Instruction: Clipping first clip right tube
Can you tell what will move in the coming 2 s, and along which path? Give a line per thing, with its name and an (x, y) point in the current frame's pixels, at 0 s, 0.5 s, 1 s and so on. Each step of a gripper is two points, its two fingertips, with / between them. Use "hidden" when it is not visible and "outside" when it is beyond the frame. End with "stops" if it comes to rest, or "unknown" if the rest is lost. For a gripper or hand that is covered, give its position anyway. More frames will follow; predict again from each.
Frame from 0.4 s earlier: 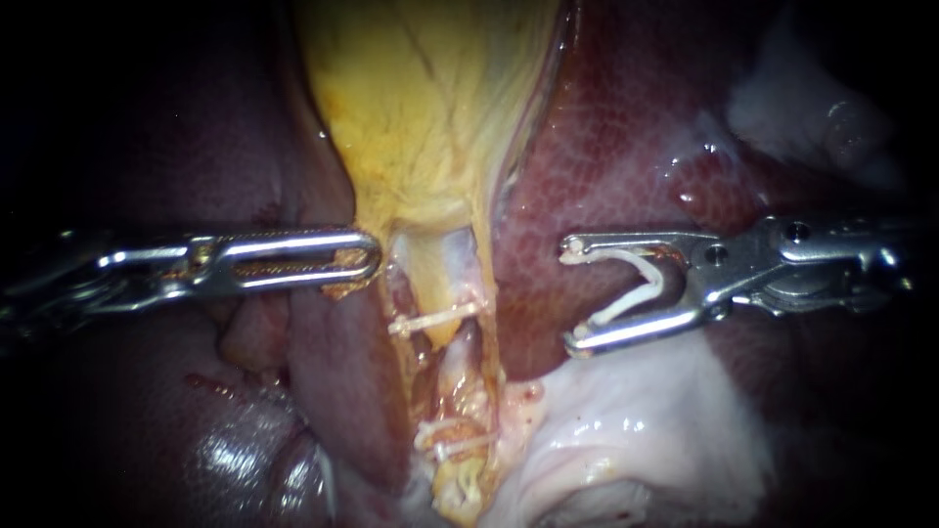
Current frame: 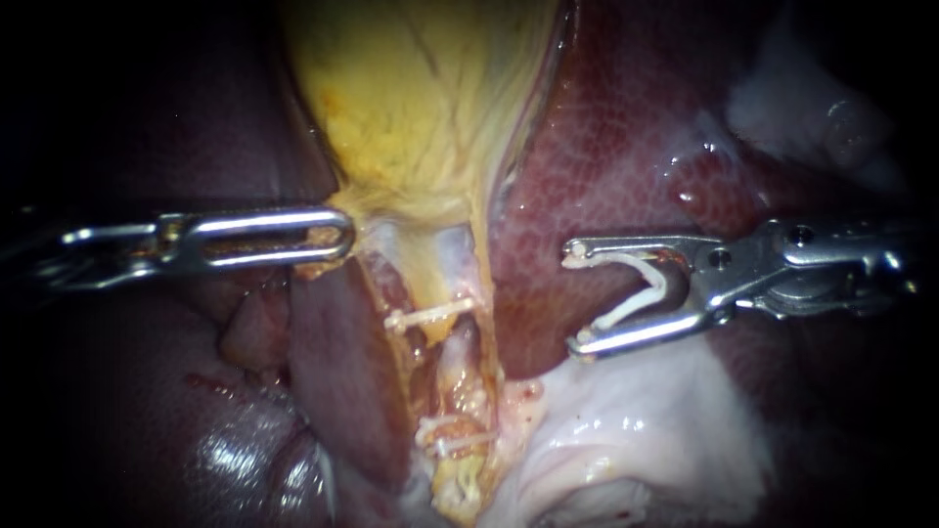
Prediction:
white surgical clip: (625, 292) (559, 351) (490, 353) (491, 396) (491, 421)
left gripper: (354, 232)/(346, 245) (304, 198)/(298, 213) stops
right gripper: (565, 251)/(571, 349) (512, 315)/(512, 396) (448, 321)/(450, 393) (448, 366)/(455, 440) (448, 393)/(458, 468)

